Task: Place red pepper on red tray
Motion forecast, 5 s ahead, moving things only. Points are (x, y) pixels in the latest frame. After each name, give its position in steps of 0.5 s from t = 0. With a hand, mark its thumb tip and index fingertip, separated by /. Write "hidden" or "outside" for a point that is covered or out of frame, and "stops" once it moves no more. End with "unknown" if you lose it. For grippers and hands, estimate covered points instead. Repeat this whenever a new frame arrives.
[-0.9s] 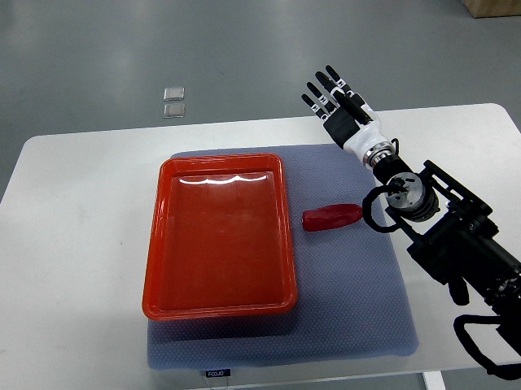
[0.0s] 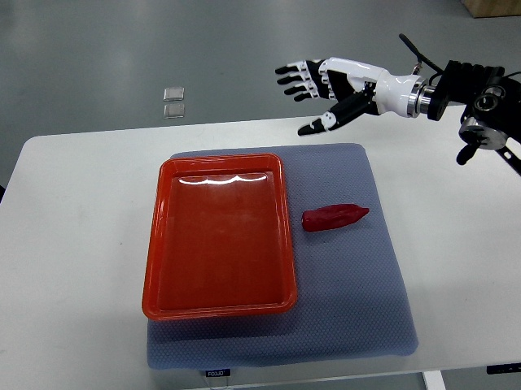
red pepper: (333, 217) (333, 217) (333, 217) (333, 217) (333, 220) (327, 192) (310, 160) (269, 190) (228, 220) stops
black and white robot hand: (299, 132)/(277, 71) (340, 220)/(296, 180) (336, 229)/(298, 186) (334, 234)/(305, 198) (336, 235)/(313, 210) (331, 204)/(311, 185) (313, 172)/(295, 152) (270, 202)/(254, 182) (228, 232)/(214, 211) (222, 229)/(197, 188) (205, 137)/(204, 92)

